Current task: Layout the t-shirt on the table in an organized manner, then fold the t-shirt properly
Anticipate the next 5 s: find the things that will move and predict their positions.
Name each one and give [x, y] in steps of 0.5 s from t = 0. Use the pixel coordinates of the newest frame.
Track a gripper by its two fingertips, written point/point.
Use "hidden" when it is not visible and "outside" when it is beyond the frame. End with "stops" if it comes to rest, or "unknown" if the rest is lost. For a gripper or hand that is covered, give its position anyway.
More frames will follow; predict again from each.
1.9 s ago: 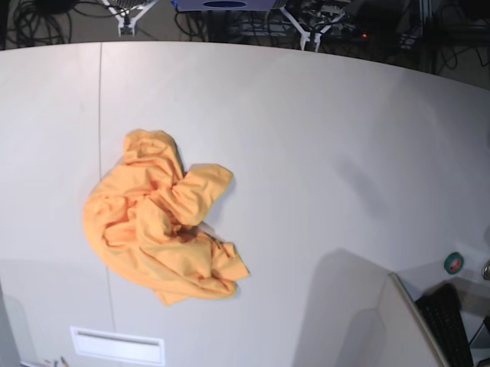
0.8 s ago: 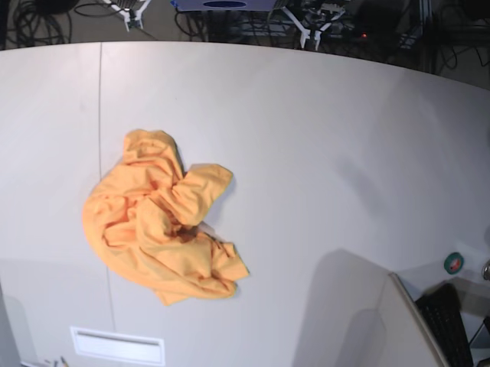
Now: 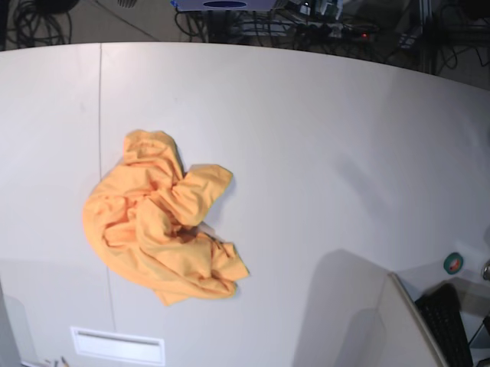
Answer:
orange t-shirt: [161, 223] [161, 223] [161, 223] [161, 223] [161, 223] [161, 223] [161, 223] [161, 223] [202, 222] [240, 211] [243, 209]
robot's left gripper: outside [343, 40]/[343, 40] [342, 146]/[322, 139] [218, 219]/[207, 201] [172, 245]/[154, 204] [155, 255]/[137, 218] [161, 245]/[149, 224] [178, 274]/[176, 273] [316, 215]/[314, 214] [372, 173]/[370, 173] [367, 177]/[366, 177]
robot's right gripper: outside [93, 8]/[93, 8] [128, 133]/[99, 127] [125, 163]/[93, 154] [92, 154]/[62, 141] [91, 154]/[62, 141] [92, 154]/[63, 141] [94, 155]/[65, 142] [141, 154]/[110, 146] [191, 141]/[157, 142] [187, 142]/[172, 143]

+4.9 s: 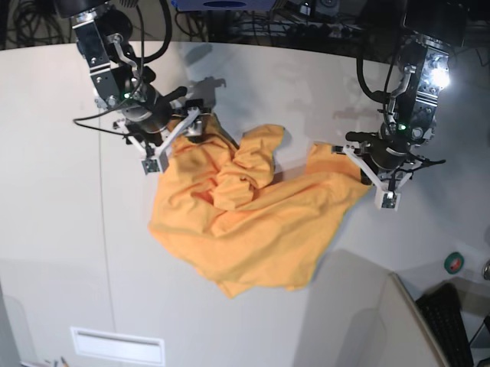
orange t-shirt: [247, 209] [227, 209] [212, 208] [215, 200] [213, 196] [173, 253] [136, 305] [121, 301] [129, 253] [142, 224] [140, 219]
robot's left gripper: [368, 179]/[366, 179] [370, 220]/[368, 220] [348, 199]/[346, 199] [356, 152]/[354, 152] [356, 153]/[354, 152] [334, 294]/[332, 294] outside outside [268, 177]/[267, 175] [283, 155]/[247, 131] [283, 247]/[283, 247]
robot's right gripper: [198, 144]/[167, 146] [116, 173]/[113, 172] [94, 208]/[76, 203] [109, 152]/[82, 145] [122, 136]/[121, 136] [30, 239]/[29, 239] outside outside [18, 151]/[17, 150] [25, 154]/[4, 147] [58, 152]/[58, 152]

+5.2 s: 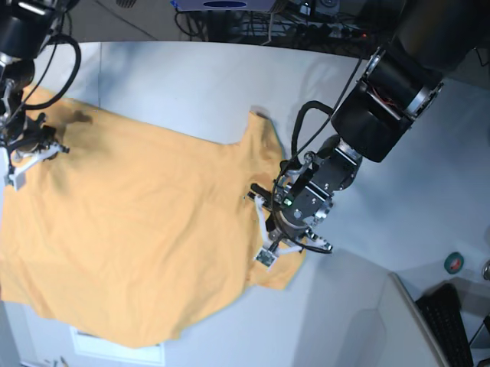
orange t-shirt: [140, 219] [157, 218] [165, 215] [169, 211] [170, 209] [174, 213] [183, 221] [182, 222] [189, 239] [186, 238] [185, 237]
robot's left gripper: [278, 238]/[278, 238] [279, 170]/[279, 169] [228, 131]/[228, 131] [261, 253]/[261, 253] [259, 237]/[259, 237] [285, 187]/[285, 187] [225, 193]/[225, 193] [283, 259]/[283, 259] [295, 202]/[295, 202] [359, 180]/[359, 180] [389, 162]/[358, 164]
robot's right gripper: [53, 157]/[53, 157] [73, 199]/[73, 199] [137, 231]/[137, 231] [141, 172]/[140, 172] [190, 125]/[190, 125] [137, 167]/[137, 167] [94, 244]/[94, 244] [132, 144]/[132, 144] [98, 181]/[98, 181] [77, 160]/[76, 160] [108, 139]/[87, 129]

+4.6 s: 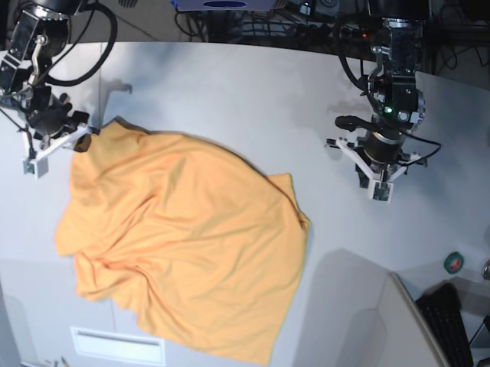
orange t-shirt: [186, 238] [185, 237] [184, 237] [185, 245] [186, 254] [188, 260] [194, 250] [195, 225] [193, 216] [172, 207] [158, 200]
robot's left gripper: [365, 183]/[365, 183] [377, 161]/[345, 162] [332, 156]/[300, 156] [339, 155]/[308, 152] [353, 160]/[322, 149] [242, 197]/[242, 197] [282, 181]/[282, 181] [387, 201]/[387, 201] [324, 159]/[324, 159] [246, 129]/[246, 129] [258, 230]/[257, 230]
robot's right gripper: [81, 155]/[72, 151] [110, 141]/[89, 130] [97, 134]/[96, 133] [62, 220]/[61, 219] [36, 305]/[35, 305] [46, 315]/[45, 314] [22, 288]/[21, 287] [80, 174]/[78, 173] [99, 128]/[98, 128] [19, 148]/[18, 148] [81, 151]/[58, 148]

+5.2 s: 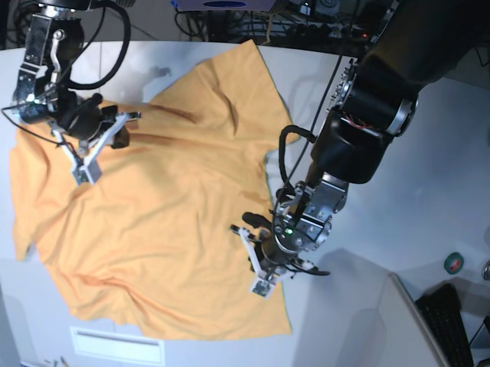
orange t-shirt: [158, 200] [159, 199] [160, 199] [162, 200] [161, 200] [166, 199] [187, 208] [204, 215] stops
robot's left gripper: [256, 267]/[256, 267] [246, 227]/[246, 227] [251, 163]/[251, 163] [215, 154]/[215, 154] [309, 237]/[309, 237] [331, 200]/[330, 200] [363, 157]/[363, 156] [431, 150]/[401, 163] [391, 161]/[364, 174] [373, 168]/[372, 168] [373, 166]/[372, 167]
robot's right gripper: [121, 150]/[121, 150] [130, 127]/[130, 127] [102, 156]/[101, 156] [104, 218]/[103, 218] [118, 147]/[117, 147] [127, 136]/[127, 136] [119, 187]/[119, 187] [69, 172]/[52, 169] [64, 171]/[36, 164] [44, 171]/[25, 157] [72, 162]/[52, 149]

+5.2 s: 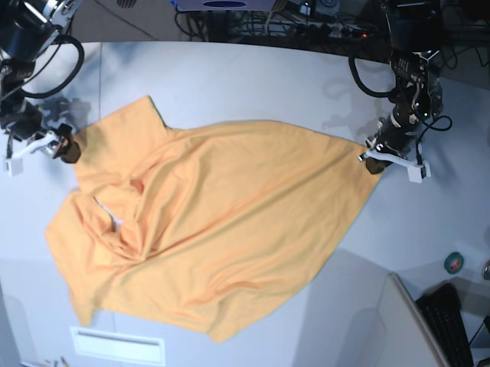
orange t-shirt: [204, 215] [204, 215] [202, 213] [198, 216] [192, 248] [186, 274] [182, 281] [180, 274] [189, 219] [205, 185] [211, 176]
robot's left gripper: [373, 166]/[372, 166] [373, 165]/[372, 166] [372, 163]/[372, 163] [376, 200]/[375, 200] [322, 293]/[321, 293] outside outside [329, 238]/[328, 238] [339, 162]/[338, 162] [380, 124]/[378, 124] [374, 105]/[373, 105]
robot's right gripper: [74, 159]/[55, 147] [87, 157]/[73, 148] [81, 149]/[81, 149] [51, 155]/[50, 154] [36, 277]/[36, 277] outside outside [14, 185]/[13, 185] [23, 113]/[22, 113] [41, 76]/[40, 76] [51, 57]/[51, 57]

